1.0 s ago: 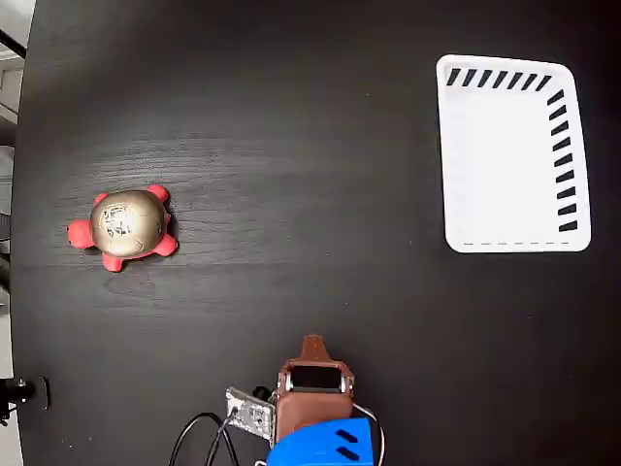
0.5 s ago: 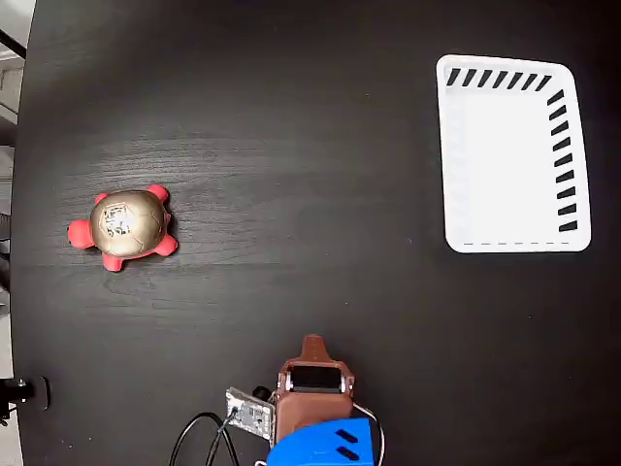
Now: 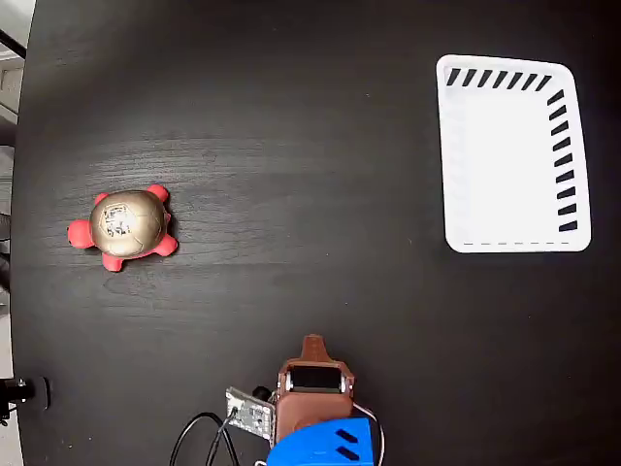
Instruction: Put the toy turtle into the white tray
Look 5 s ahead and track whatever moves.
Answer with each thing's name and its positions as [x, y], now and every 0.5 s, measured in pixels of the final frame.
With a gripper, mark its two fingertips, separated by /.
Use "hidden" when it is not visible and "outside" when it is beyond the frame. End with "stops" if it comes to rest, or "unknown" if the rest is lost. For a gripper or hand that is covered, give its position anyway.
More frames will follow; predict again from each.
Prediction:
brown gripper on blue arm: [312, 336]/[312, 341] [297, 323]/[298, 328] [263, 294]/[266, 301] [201, 254]/[204, 269] [139, 229]/[143, 256] [111, 173]/[123, 258] [110, 174]/[121, 263] [114, 180]/[120, 264] [117, 186]/[120, 263] [121, 198]/[119, 262] [121, 199]/[119, 264]

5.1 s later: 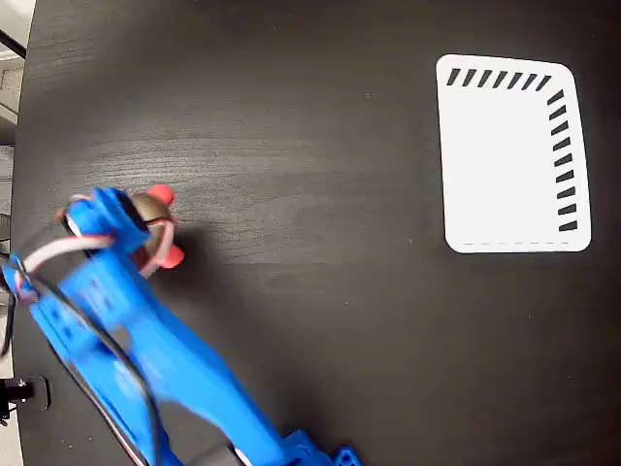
red toy turtle with gold shell: [124, 229] [276, 201] [428, 172] [523, 150] [509, 145] [512, 149] [506, 141] stops
brown gripper on blue arm: [120, 198]/[119, 264] [284, 176]/[266, 233] [448, 154]/[412, 202] [551, 137]/[503, 178] [537, 132]/[490, 171] [545, 133]/[495, 176] [566, 111]/[500, 180] [541, 124]/[496, 177] [414, 115]/[410, 149] [341, 212]/[340, 225] [305, 305]/[306, 312]

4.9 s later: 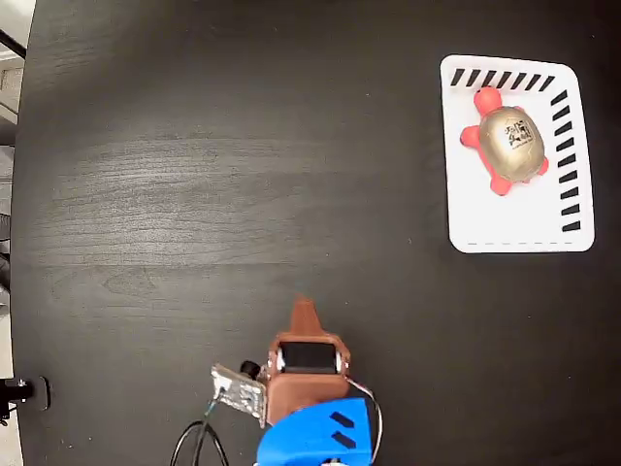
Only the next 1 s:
brown gripper on blue arm: [304, 298]/[305, 306] [310, 322]/[310, 328] [312, 334]/[312, 339]

